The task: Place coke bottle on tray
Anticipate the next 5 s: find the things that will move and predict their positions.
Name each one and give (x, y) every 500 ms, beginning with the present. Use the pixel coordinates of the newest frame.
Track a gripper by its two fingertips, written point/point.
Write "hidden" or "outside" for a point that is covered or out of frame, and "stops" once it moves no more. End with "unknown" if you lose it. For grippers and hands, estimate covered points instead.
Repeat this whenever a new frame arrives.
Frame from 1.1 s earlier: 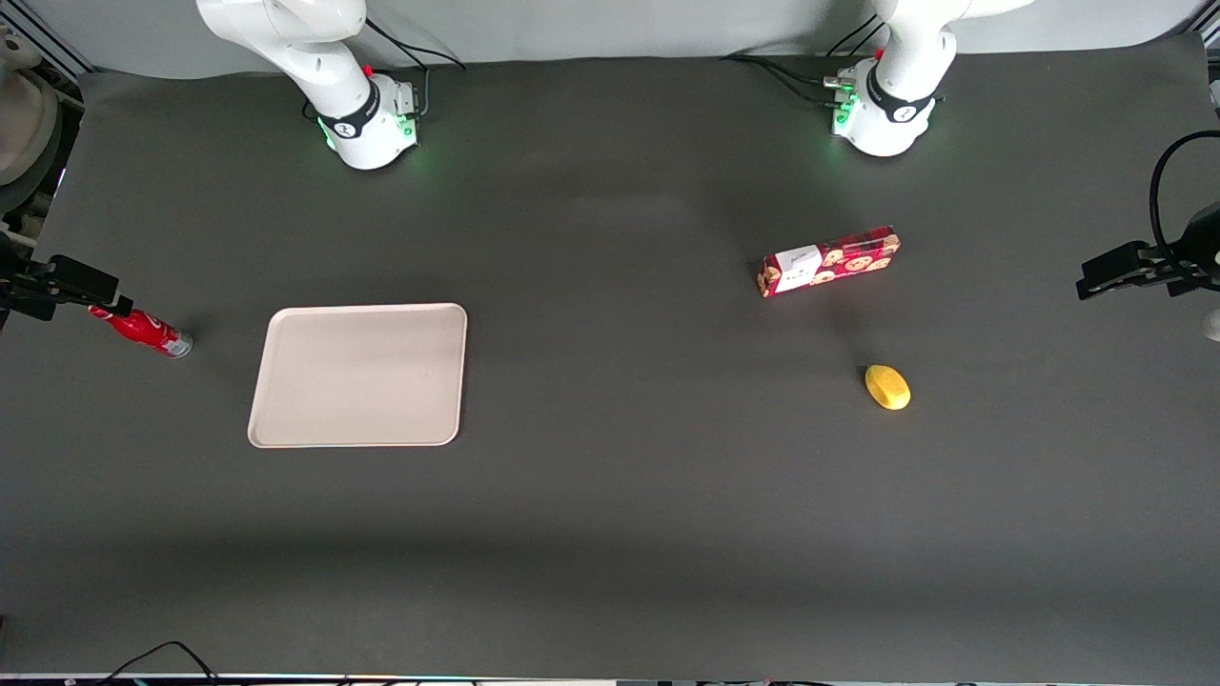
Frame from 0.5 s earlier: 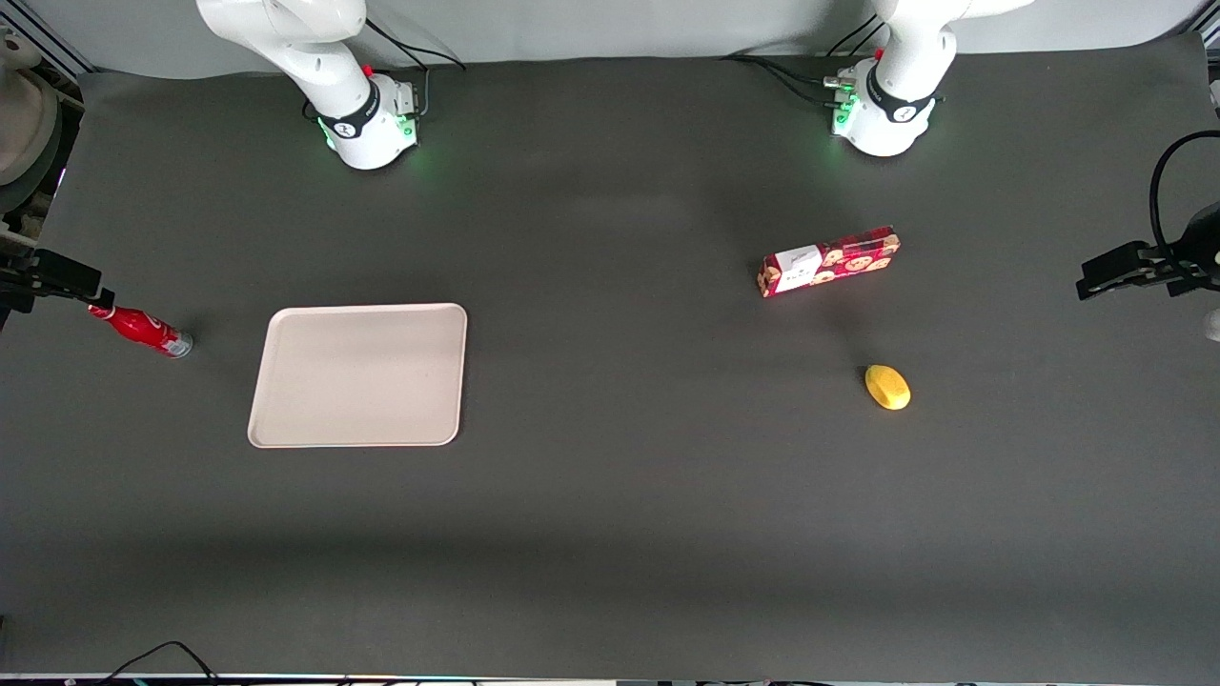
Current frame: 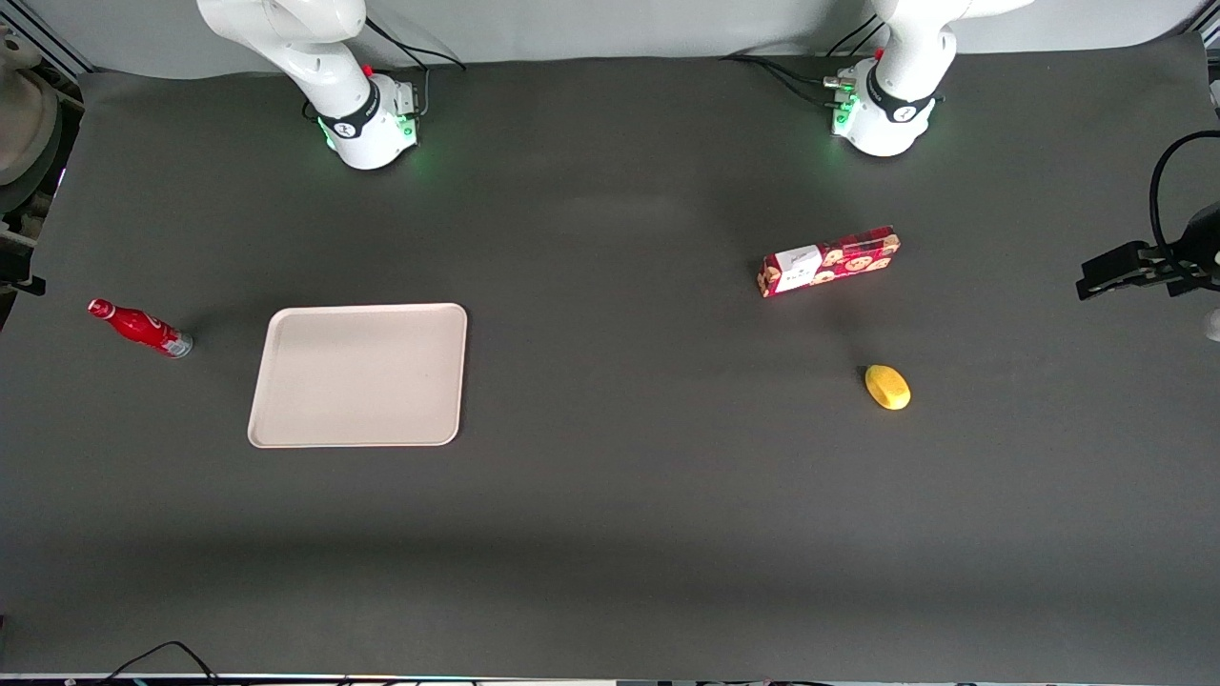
red coke bottle: (145, 330) (145, 330) (145, 330) (145, 330) (144, 331) (138, 332) (85, 321) (49, 319) (97, 338) (187, 374) (237, 392)
gripper: outside/(45, 290) (30, 311)/(89, 298) (56, 309)/(112, 299) (78, 316)/(131, 307) (96, 319)/(131, 312) (105, 319)/(124, 315) (34, 308)/(55, 303) outside (54, 315)/(80, 308) (153, 385)/(176, 380) (208, 379)/(228, 375)

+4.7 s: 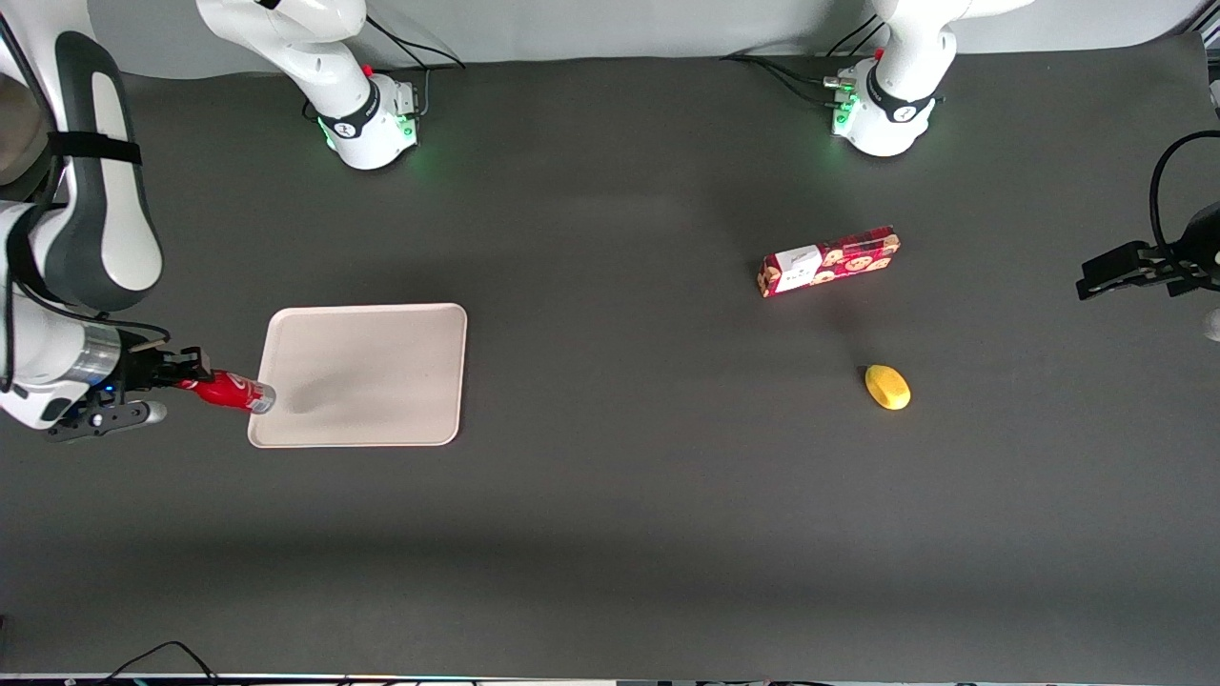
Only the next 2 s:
red coke bottle: (229, 391) (245, 393) (261, 396) stops
gripper: (190, 382)/(210, 377) (216, 380)/(235, 376) (226, 387)/(244, 384) (204, 392)/(247, 385) (115, 385)/(181, 377)

